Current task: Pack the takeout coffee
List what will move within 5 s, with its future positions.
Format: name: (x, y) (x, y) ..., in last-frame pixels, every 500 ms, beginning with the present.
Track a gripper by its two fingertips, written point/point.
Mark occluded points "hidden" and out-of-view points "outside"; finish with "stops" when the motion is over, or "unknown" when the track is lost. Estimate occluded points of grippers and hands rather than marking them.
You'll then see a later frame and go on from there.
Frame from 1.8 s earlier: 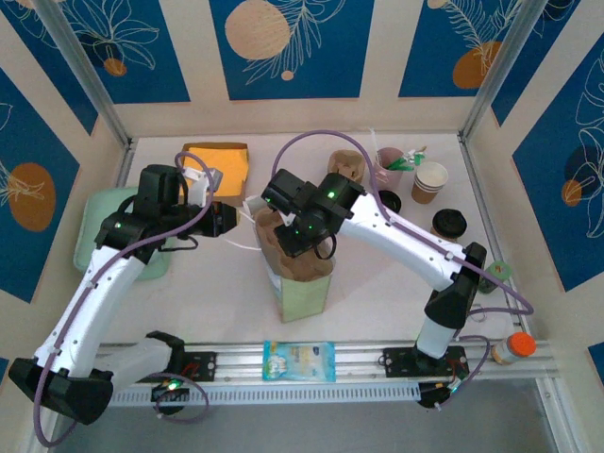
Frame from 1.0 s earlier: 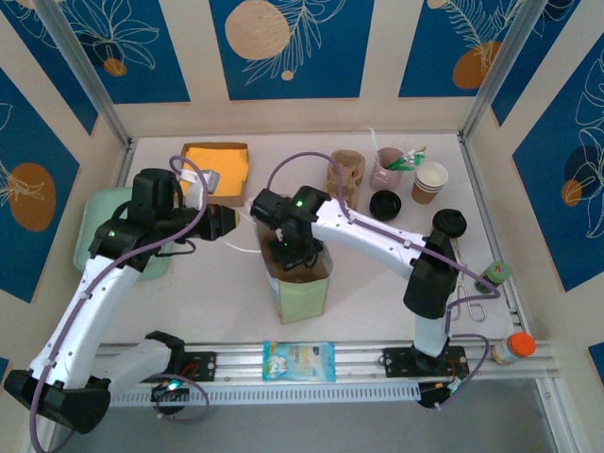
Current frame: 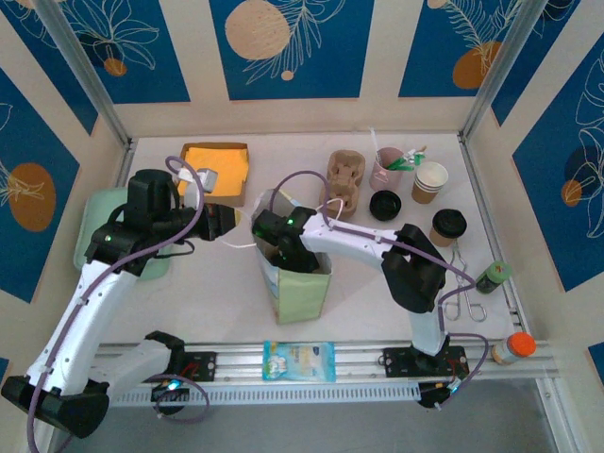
green paper gift bag: (293, 259) (292, 258) (287, 254) (307, 259) (319, 256) (318, 255) (320, 253) (317, 253) (308, 252) (304, 252) (301, 251)
brown cardboard cup carrier: (293, 266) hidden (291, 266) (310, 264) (314, 262) (314, 262) (315, 262) (311, 263) (304, 263) (302, 262) (299, 260)
robot's left gripper: (238, 215)/(240, 215) (238, 215)/(240, 215) (238, 215)/(241, 215) (233, 214)/(244, 215) (232, 193)/(250, 197) (275, 164)/(293, 177) (295, 184)/(310, 202) (297, 185)/(308, 197) (303, 185)/(306, 188) (304, 187)/(307, 189) (297, 185)/(299, 186)
robot's right gripper: (293, 279)/(299, 277) (288, 284)/(302, 280) (279, 267)/(299, 259) (273, 232)/(295, 222) (285, 214)/(308, 204) (346, 227)/(372, 221) (351, 246)/(374, 243) (350, 245)/(354, 244) (334, 248)/(335, 247) (330, 246)/(330, 246) (332, 241)/(332, 241)

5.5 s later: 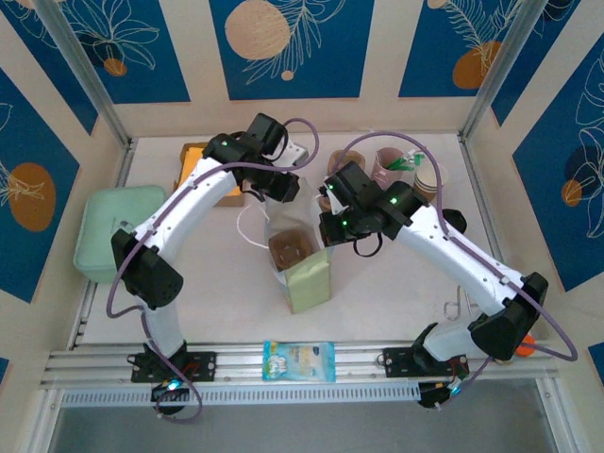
green paper gift bag: (298, 247) (295, 244) (295, 240) (298, 237) stops
robot's left gripper: (292, 194)/(294, 195) (294, 195)/(296, 196) (278, 186)/(281, 187) (267, 188)/(277, 191) (258, 185)/(275, 190) (257, 186)/(276, 191) (255, 180)/(274, 185) (255, 186)/(273, 191) stops
robot's right gripper: (327, 233)/(328, 233) (319, 233)/(319, 233) (326, 223)/(327, 223) (325, 214)/(328, 214) (318, 202)/(345, 194) (356, 193)/(398, 189) (421, 197)/(458, 213) (447, 196)/(469, 227) (445, 209)/(469, 236) (437, 207)/(462, 231) (437, 209)/(464, 231)

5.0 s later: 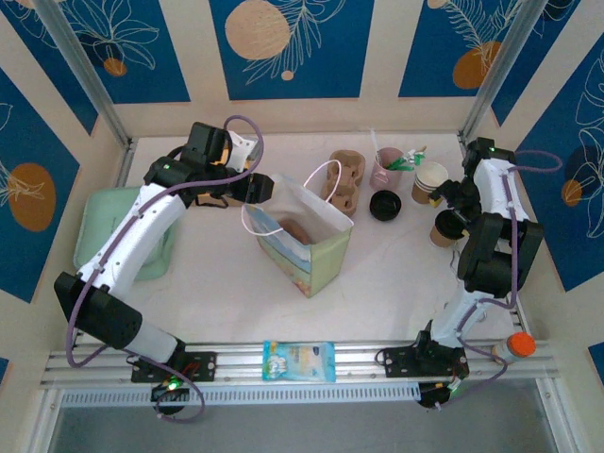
coffee cup with black lid: (447, 227) (446, 227) (445, 227) (445, 227) (445, 227) (444, 226) (443, 226) (438, 223) (415, 206) (398, 198) (385, 184)
robot's left gripper: (252, 183)/(270, 189) (252, 183)/(270, 189) (252, 183)/(270, 189) (252, 183)/(270, 189) (252, 183)/(270, 189) (252, 184)/(270, 189) (252, 184)/(269, 189) (250, 185)/(267, 190) (237, 179)/(257, 184) (214, 168)/(235, 166) (228, 180)/(242, 174)
robot's right gripper: (438, 209)/(464, 232) (431, 206)/(459, 228) (439, 210)/(466, 232) (435, 214)/(462, 236) (432, 218)/(458, 239) (431, 221)/(456, 241) (429, 224)/(454, 242) (427, 226)/(449, 241) (403, 208)/(431, 219) (386, 201)/(417, 207) (373, 186)/(408, 188)

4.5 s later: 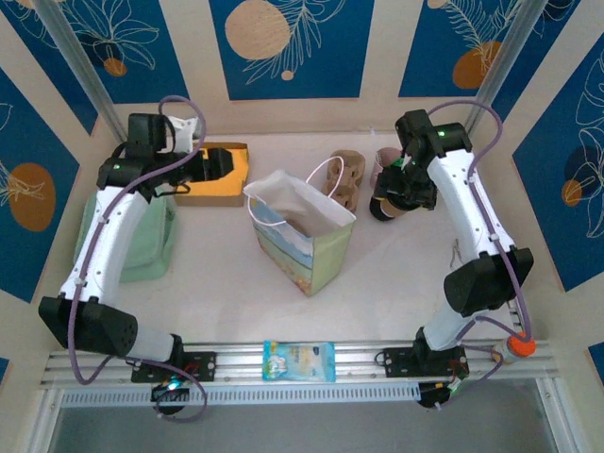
green paper gift bag: (302, 231) (302, 231) (299, 236) (298, 241) (302, 240) (311, 240) stops
brown cardboard cup carrier: (297, 245) (297, 245) (297, 245) (299, 247) (301, 250) (305, 252) stops
coffee cup with black lid: (397, 197) (384, 183) (365, 191) (353, 214) (355, 222) (367, 212) (362, 226) (373, 221) hidden hidden (314, 211)
robot's left gripper: (212, 165)/(232, 162) (230, 183)/(244, 177) (251, 198)/(263, 192) (262, 198)/(275, 193) (276, 186)/(289, 181) (253, 166)/(266, 160) (244, 210)/(256, 204) (249, 206)/(261, 200) (227, 148)/(246, 144) (272, 152)/(291, 159) (279, 171)/(296, 181)
robot's right gripper: (386, 199)/(417, 205) (371, 184)/(405, 186) (351, 196)/(385, 193) (337, 221)/(370, 215) (338, 228)/(371, 225) (354, 217)/(388, 217) (348, 232)/(381, 230) (360, 225)/(394, 224) (353, 192)/(389, 188) (306, 202)/(339, 192) (300, 215)/(331, 204)

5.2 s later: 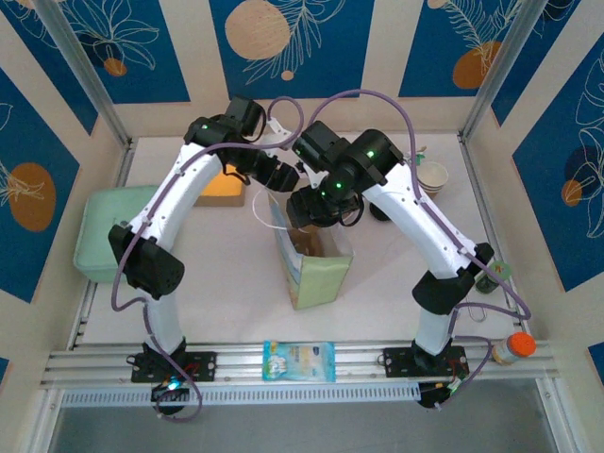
coffee cup with black lid: (314, 211) (308, 217) (309, 223) (311, 229) (311, 236) (313, 241) (315, 245) (315, 247) (315, 250) (314, 253) hidden
robot's left gripper: (280, 176)/(296, 185) (283, 184)/(291, 189) (287, 186)/(291, 188) (291, 189)/(292, 190) (289, 190)/(289, 190) stops
robot's right gripper: (301, 220)/(332, 209) (294, 226)/(325, 214) (299, 231)/(330, 219) (294, 239)/(325, 226) (302, 245)/(333, 232) (304, 257)/(333, 244) (308, 263)/(338, 251) (292, 265)/(321, 253) (302, 263)/(331, 253) (297, 271)/(326, 261) (300, 270)/(329, 261)

